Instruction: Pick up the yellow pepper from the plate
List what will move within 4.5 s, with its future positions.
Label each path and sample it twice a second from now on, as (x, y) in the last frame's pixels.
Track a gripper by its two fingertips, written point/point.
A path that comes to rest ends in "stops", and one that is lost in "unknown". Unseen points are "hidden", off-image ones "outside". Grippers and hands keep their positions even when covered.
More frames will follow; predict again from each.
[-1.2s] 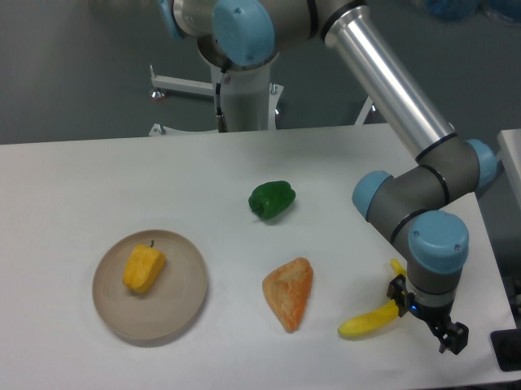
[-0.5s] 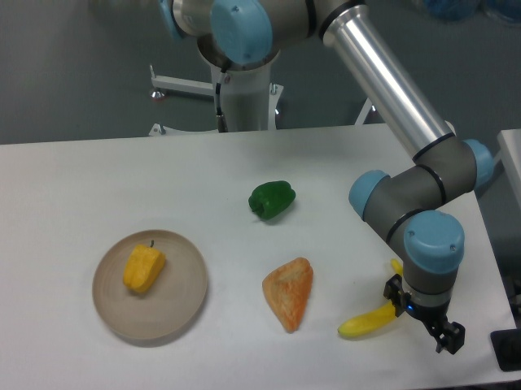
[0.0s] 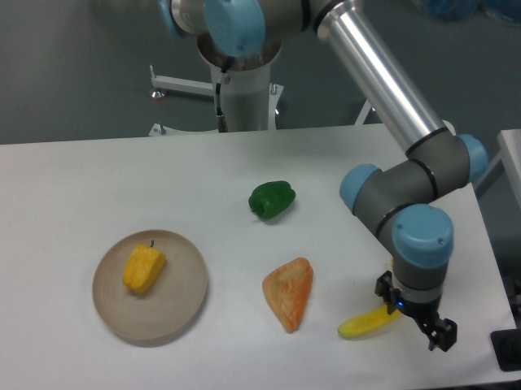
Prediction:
yellow pepper: (144, 268) (144, 268) (144, 268) (144, 268) (144, 268) (143, 268) (142, 269) (154, 271) (218, 272) (283, 263)
gripper: (435, 347)/(396, 314) (380, 305)/(338, 278) (247, 263)/(204, 246) (174, 252)/(132, 237) (169, 259)/(129, 243) (162, 264)/(123, 248) (155, 264)/(136, 255) (155, 265)/(137, 257) (238, 269)/(219, 260) (317, 257)/(297, 247)

